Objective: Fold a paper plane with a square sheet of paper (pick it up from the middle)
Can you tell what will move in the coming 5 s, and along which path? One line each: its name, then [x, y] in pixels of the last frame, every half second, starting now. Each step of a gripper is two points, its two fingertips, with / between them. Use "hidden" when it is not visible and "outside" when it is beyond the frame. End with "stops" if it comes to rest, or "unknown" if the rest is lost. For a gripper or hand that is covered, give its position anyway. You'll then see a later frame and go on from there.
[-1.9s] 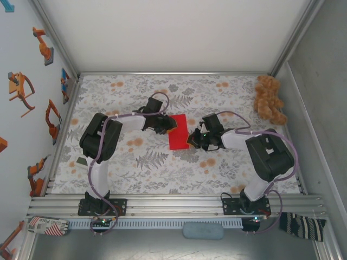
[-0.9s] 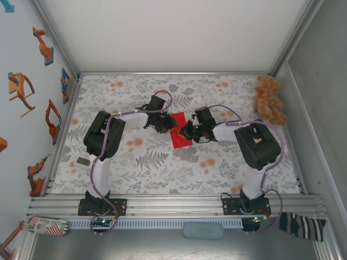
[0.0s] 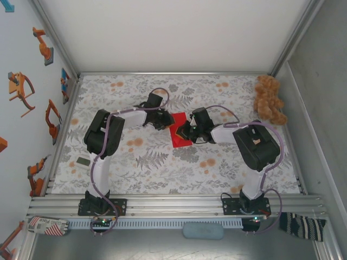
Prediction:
robot's left gripper: [172, 125]/[175, 124] [174, 125]/[176, 123] [174, 125]/[176, 123] [174, 125]/[176, 123] [174, 125]/[177, 123] [174, 125]/[177, 123] [174, 125]/[177, 123] [167, 118]/[171, 116] [160, 124]/[163, 122] [171, 126]/[172, 126] [176, 129]/[176, 129]

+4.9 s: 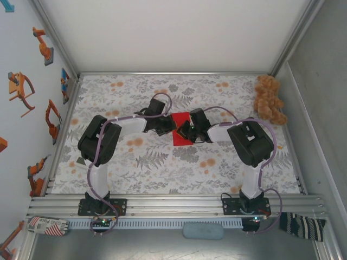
robot's left gripper: [176, 129]/[176, 129] [175, 131]/[175, 131] [175, 131]/[175, 131] [175, 131]/[175, 131] [175, 131]/[175, 131] [179, 130]/[180, 130] [180, 137]/[180, 137] [180, 141]/[180, 141] stops

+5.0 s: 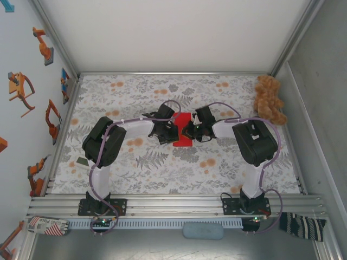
robot's right gripper: [182, 134]/[182, 134] [189, 129]/[189, 129] [192, 123]/[192, 123] [182, 134]/[182, 134] [193, 126]/[193, 126] [190, 125]/[190, 125] [182, 134]/[182, 134] stops

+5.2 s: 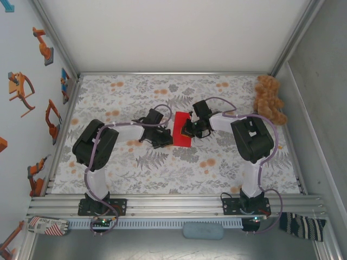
red folded paper: [183, 129] [182, 129] [182, 129] [182, 129] [182, 128] [182, 128] [182, 128] [182, 127] [184, 123] [181, 112] [178, 102]
robot's left gripper: [173, 144]/[173, 144] [175, 139]/[175, 139] [176, 139]/[176, 138] [176, 138]/[176, 138] [176, 139]/[176, 138] [176, 139]/[177, 138] [176, 139]/[177, 138] [176, 139]/[176, 138] [164, 130]/[170, 126] [165, 115]/[173, 106] [171, 107]/[174, 102]
robot's right gripper: [182, 134]/[182, 134] [182, 134]/[182, 134] [182, 132]/[182, 133] [186, 126]/[191, 130] [187, 129]/[190, 131] [186, 128]/[188, 129] [185, 129]/[186, 131] [185, 129]/[185, 130] [185, 119]/[185, 119] [181, 99]/[181, 99] [181, 96]/[181, 96]

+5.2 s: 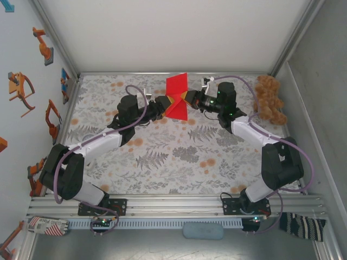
red folded paper: [177, 97] [178, 96] [168, 109] [158, 117] [151, 125] [156, 127] [156, 127] [157, 128] [170, 131] [176, 132] [176, 132]
robot's left gripper: [171, 106]/[174, 102] [172, 106]/[173, 104] [164, 114]/[165, 114] [144, 119]/[146, 120] [151, 127]/[153, 128] [161, 132]/[172, 130] [134, 129]/[149, 121] [131, 130]/[145, 120] [140, 130]/[153, 121] [157, 137]/[167, 129] [163, 142]/[170, 137]
robot's right gripper: [181, 96]/[181, 96] [183, 94]/[184, 96] [197, 99]/[200, 102] [204, 104]/[209, 108] [212, 108]/[217, 112] [208, 114]/[212, 117] [168, 127]/[169, 128] [160, 129]/[162, 130] [177, 133]/[179, 133] [180, 128]/[181, 129] [181, 134]/[182, 134]

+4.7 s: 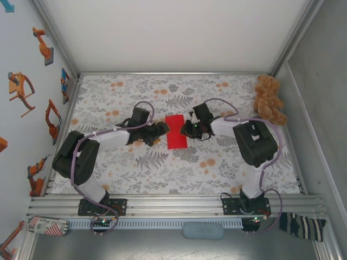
robot's left gripper: [160, 139]/[169, 132] [165, 143]/[169, 139] [168, 141]/[171, 138] [168, 142]/[172, 139] [170, 137]/[173, 134] [170, 136]/[172, 135] stops
robot's right gripper: [180, 133]/[182, 133] [181, 134]/[182, 134] [181, 134]/[182, 134] [181, 134]/[182, 134] [181, 134]/[182, 134] [181, 134]/[182, 134] [182, 126]/[189, 128] [181, 130]/[194, 127] [172, 145]/[181, 134] [174, 145]/[181, 136] [174, 143]/[179, 137]

